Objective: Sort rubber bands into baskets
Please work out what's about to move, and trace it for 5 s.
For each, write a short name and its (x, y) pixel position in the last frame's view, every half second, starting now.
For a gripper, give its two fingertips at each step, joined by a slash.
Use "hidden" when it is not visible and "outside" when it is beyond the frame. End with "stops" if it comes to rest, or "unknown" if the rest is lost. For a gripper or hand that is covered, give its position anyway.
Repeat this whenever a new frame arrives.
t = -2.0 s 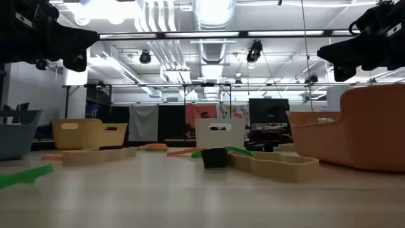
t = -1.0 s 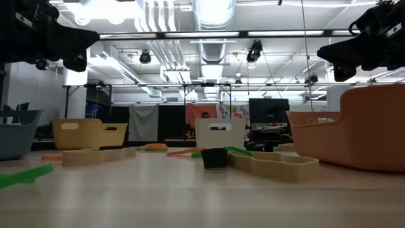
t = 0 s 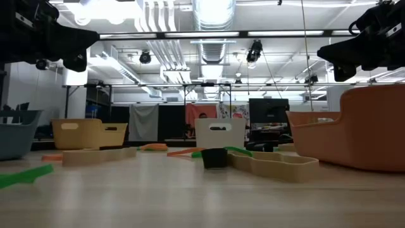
robot's left gripper: (97, 37)/(97, 37) (97, 37)/(97, 37) (97, 37)/(97, 37) (97, 37)/(97, 37) (91, 7)/(91, 7) (100, 22)/(100, 22) (102, 5)/(102, 5) (126, 4)/(126, 4) (128, 29)/(128, 29) (124, 55)/(124, 55) (131, 64)/(131, 64)
robot's right gripper: (321, 62)/(320, 63) (321, 62)/(320, 63) (321, 62)/(320, 63) (321, 62)/(320, 63) (313, 51)/(312, 53) (313, 52)/(312, 54) (308, 59)/(308, 60) (287, 56)/(287, 57) (258, 63)/(258, 63) (233, 74)/(233, 75) (204, 85)/(204, 86)

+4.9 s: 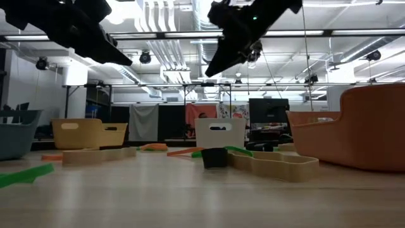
orange rubber band: (188, 152) (188, 152) (188, 152) (188, 152) (188, 152) (188, 151) (245, 129) (302, 107) (347, 99) hidden hidden
robot's left gripper: (130, 64)/(130, 64) (128, 45)/(128, 45) (134, 58)/(134, 58) (127, 53)/(127, 53) (128, 57)/(128, 57) (131, 53)/(131, 53) (133, 52)/(133, 52) (135, 51)/(135, 51) (136, 51)/(136, 51) stops
robot's right gripper: (206, 77)/(206, 77) (194, 113)/(194, 113) (189, 119)/(190, 119) (183, 152)/(186, 149) (184, 155)/(186, 153) (185, 153)/(185, 153) (202, 108)/(202, 108) (301, 62)/(301, 62) (349, 101)/(349, 102) (320, 97)/(319, 100) (220, 49)/(218, 50)

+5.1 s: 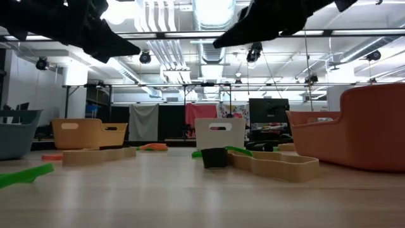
wide tan rubber band: (99, 156) (99, 156) (99, 156) (99, 156) (99, 156) (99, 155) (102, 148) (106, 125) (105, 95) (101, 96) hidden
robot's left gripper: (139, 52)/(139, 52) (130, 72)/(130, 72) (115, 93)/(115, 93) (118, 121)/(118, 121) (119, 140)/(116, 141) (117, 154)/(116, 155) (122, 141)/(122, 141) (136, 94)/(136, 94) (124, 60)/(124, 60) (103, 75)/(103, 75) (99, 96)/(99, 96)
robot's right gripper: (215, 45)/(214, 46) (227, 73)/(227, 74) (222, 63)/(222, 64) (223, 65)/(223, 66) (223, 66)/(223, 67) (223, 66)/(223, 67) (224, 67)/(224, 67) (224, 69)/(224, 69) (225, 69)/(225, 70) (225, 69)/(225, 70) (228, 76)/(228, 76)

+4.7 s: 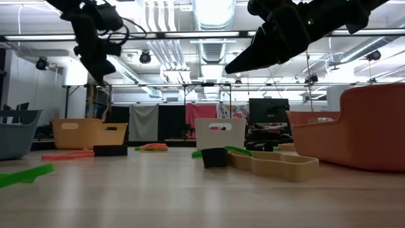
orange rubber band: (84, 153) (84, 153) (84, 153) (84, 153) (84, 153) (84, 153) (84, 153) (84, 153) (84, 153) (84, 153) (105, 133)
robot's left gripper: (101, 84)/(101, 84) (98, 106)/(98, 106) (92, 109)/(92, 110) (94, 100)/(98, 105) (126, 79)/(127, 77) (111, 94)/(108, 91) (101, 115)/(96, 115) (104, 128)/(99, 129) (105, 136)/(100, 141) (103, 148)/(99, 151) (106, 144)/(106, 144)
robot's right gripper: (226, 71)/(226, 71) (228, 76)/(228, 76) (228, 76)/(228, 76) (228, 75)/(228, 76) (224, 68)/(224, 68) (214, 49)/(215, 50) (222, 63)/(223, 63) (246, 69)/(246, 69) stops

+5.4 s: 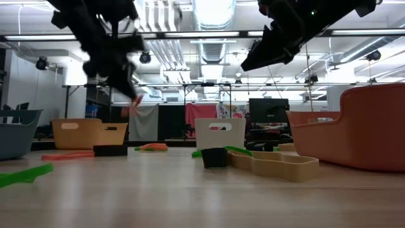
orange rubber band: (132, 107) (167, 64) (208, 148) stops
robot's left gripper: (141, 97)/(141, 97) (174, 62)/(174, 62) (191, 73)/(191, 73) (183, 95)/(183, 95) (185, 88)/(185, 88) (174, 77)/(174, 77) (164, 68)/(164, 68) (160, 75)/(160, 75) (161, 73)/(161, 73) stops
robot's right gripper: (241, 68)/(242, 69) (206, 63)/(208, 64) (200, 79)/(208, 82) (214, 102)/(223, 104) (213, 103)/(221, 105) (204, 134)/(211, 130) (204, 141)/(211, 137) (204, 143)/(210, 139) (202, 147)/(209, 143) stops

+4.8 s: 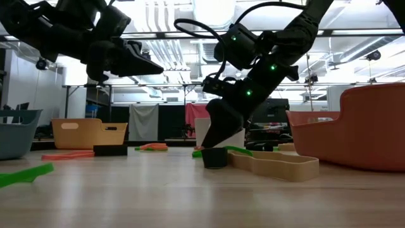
orange rubber band: (206, 149) (206, 150) (204, 149) (204, 149) (204, 149) (202, 148) (203, 143) (208, 137) (213, 140) (215, 145) (218, 148)
robot's right gripper: (202, 149)/(208, 146) (204, 149)/(207, 147) (207, 146)/(207, 146) (206, 142)/(207, 142) (203, 150)/(207, 148) (205, 162)/(208, 160) (208, 148)/(208, 148) (211, 125)/(211, 125) (219, 153)/(221, 153) (217, 140)/(224, 139) (220, 157)/(228, 156)

